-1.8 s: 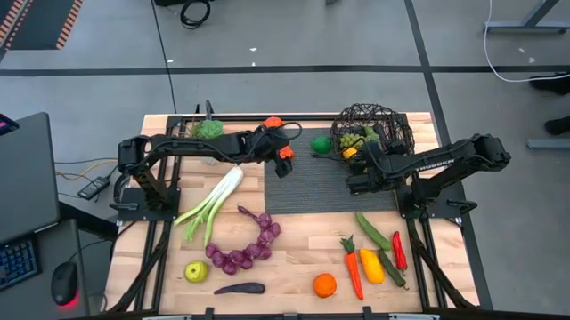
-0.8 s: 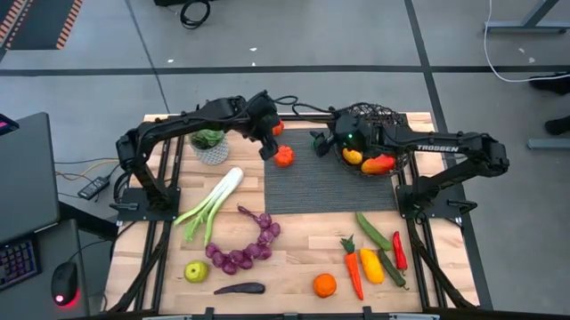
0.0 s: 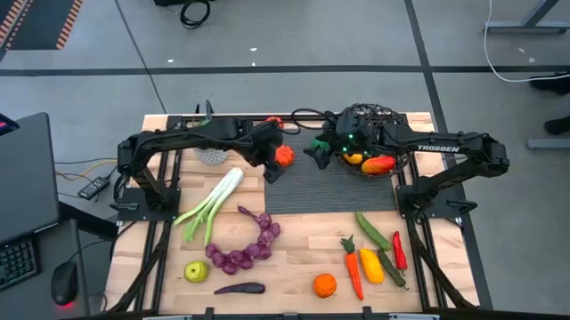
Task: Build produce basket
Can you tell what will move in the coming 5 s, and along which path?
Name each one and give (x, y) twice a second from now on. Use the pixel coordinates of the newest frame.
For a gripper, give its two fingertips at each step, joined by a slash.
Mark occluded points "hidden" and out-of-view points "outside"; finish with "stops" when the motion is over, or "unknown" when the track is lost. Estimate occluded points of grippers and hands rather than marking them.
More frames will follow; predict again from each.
light green cucumber: (372, 231) (372, 231) (372, 231) (372, 231) (372, 231) (372, 231) (372, 231) (372, 231) (372, 211) (371, 184) (370, 157)
robot's left gripper: (267, 159)/(278, 173) (263, 137)/(275, 150) (257, 133)/(267, 148) (273, 142)/(283, 154) (264, 157)/(273, 170) (268, 168)/(278, 182) (274, 172)/(284, 186) (279, 169)/(289, 182) (278, 170)/(289, 184) (277, 171)/(287, 184) (253, 172)/(263, 187)
robot's right gripper: (305, 151)/(316, 138) (303, 140)/(315, 132) (296, 145)/(309, 136) (308, 161)/(318, 148) (330, 191)/(344, 184) (362, 223)/(376, 209) (364, 234)/(378, 221) (363, 235)/(374, 227) (367, 232)/(370, 229) (354, 195)/(358, 193) (360, 153)/(364, 150)

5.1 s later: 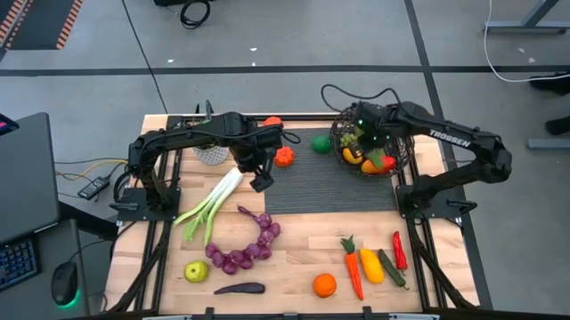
robot's left gripper: (252, 172)/(262, 187) (254, 173)/(263, 188) (271, 166)/(283, 179) (275, 164)/(285, 179) (289, 159)/(300, 173) (290, 160)/(301, 173) (290, 162)/(302, 174) (291, 162)/(302, 175) stops
robot's right gripper: (363, 146)/(368, 144) (360, 146)/(373, 141) (363, 179)/(376, 174) (363, 194)/(376, 187) (363, 213)/(376, 206) (363, 230)/(380, 222) (363, 254)/(382, 245) (354, 273)/(370, 263) (351, 284)/(367, 274) (343, 269)/(359, 258) (344, 267)/(355, 260)

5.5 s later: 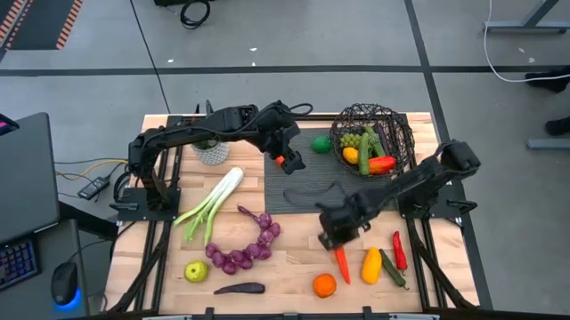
orange carrot: (339, 253) (339, 184) (348, 147) (349, 140) stops
robot's left gripper: (295, 156)/(305, 168) (291, 146)/(302, 156) (285, 119)/(295, 132) (299, 124)/(309, 137) (310, 129)/(316, 145) (315, 133)/(318, 150) (319, 142)/(325, 157) (326, 143)/(330, 159) (325, 139)/(328, 156) (317, 134)/(321, 150) (319, 138)/(323, 154)
robot's right gripper: (334, 248)/(340, 245) (335, 173)/(341, 173) (351, 135)/(357, 136) (358, 122)/(368, 125) (350, 116)/(361, 119) (343, 114)/(352, 118) (341, 117)/(349, 121) (338, 122)/(346, 125) (337, 123)/(346, 126) (336, 125)/(344, 128) (333, 130)/(341, 134)

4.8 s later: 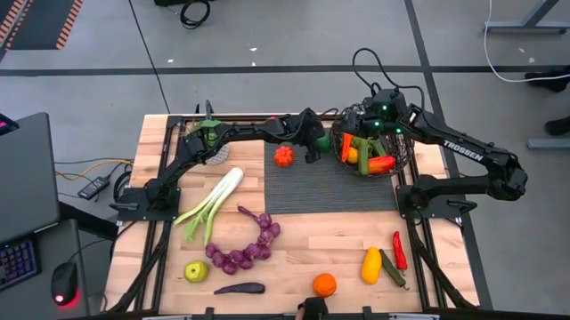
green lime: (322, 144) (322, 145) (324, 154) (319, 150) (323, 137) (339, 130) (343, 130) stops
robot's left gripper: (318, 135)/(323, 151) (321, 141)/(325, 157) (322, 151)/(324, 164) (308, 146)/(310, 160) (316, 127)/(323, 140) (339, 129)/(348, 140) (337, 124)/(347, 136) (338, 123)/(348, 135) (341, 119)/(350, 134) (343, 126)/(351, 142) (336, 124)/(346, 138)
robot's right gripper: (334, 128)/(342, 131) (331, 132)/(339, 136) (331, 134)/(338, 137) (346, 122)/(350, 126) (354, 114)/(358, 117) stops

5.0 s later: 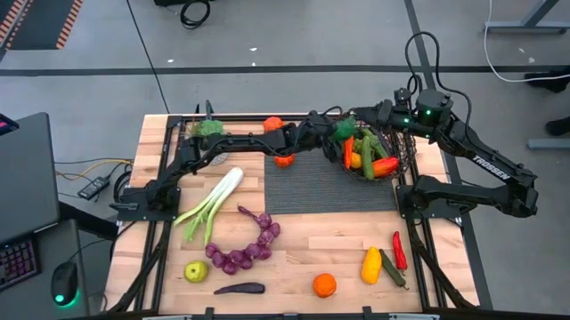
green lime: (344, 130) (346, 137) (347, 138) (350, 141) (349, 146) (350, 155) (356, 163) stops
robot's left gripper: (336, 124)/(346, 138) (339, 130)/(348, 145) (340, 131)/(349, 147) (343, 136)/(349, 153) (342, 137)/(348, 155) (344, 141)/(348, 164) (332, 140)/(335, 163) (300, 142)/(310, 162) (268, 140)/(282, 158) (247, 139)/(261, 157) (232, 129)/(249, 144)
robot's right gripper: (354, 110)/(357, 115) (350, 111)/(353, 117) (346, 113)/(348, 118) (347, 108)/(348, 113) (347, 109)/(348, 114) (346, 111)/(346, 117) (346, 112)/(347, 115) (345, 109)/(347, 110) (315, 124)/(320, 123) (294, 139)/(301, 133) (280, 144)/(288, 134)

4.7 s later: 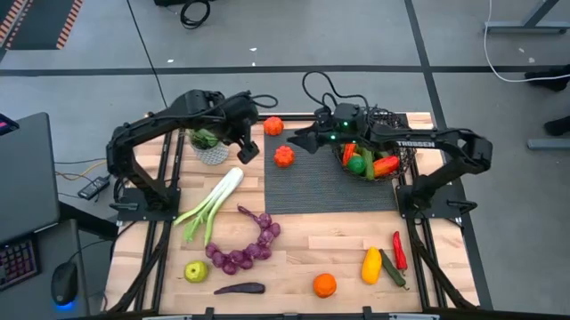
robot's left gripper: (240, 135)/(254, 152) (232, 133)/(248, 149) (223, 136)/(238, 154) (225, 141)/(241, 159) (226, 149)/(242, 166) (226, 150)/(243, 167) (230, 149)/(247, 165) (241, 145)/(258, 161) (242, 145)/(260, 160) (244, 145)/(261, 160) (251, 142)/(268, 156)
robot's right gripper: (288, 139)/(294, 132) (279, 150)/(288, 137) (286, 167)/(294, 152) (282, 161)/(290, 145) (279, 161)/(287, 144) (278, 164)/(287, 147) (278, 162)/(288, 146) (278, 163)/(289, 147) (277, 164)/(288, 149) (277, 165)/(289, 150) (280, 169)/(291, 154)

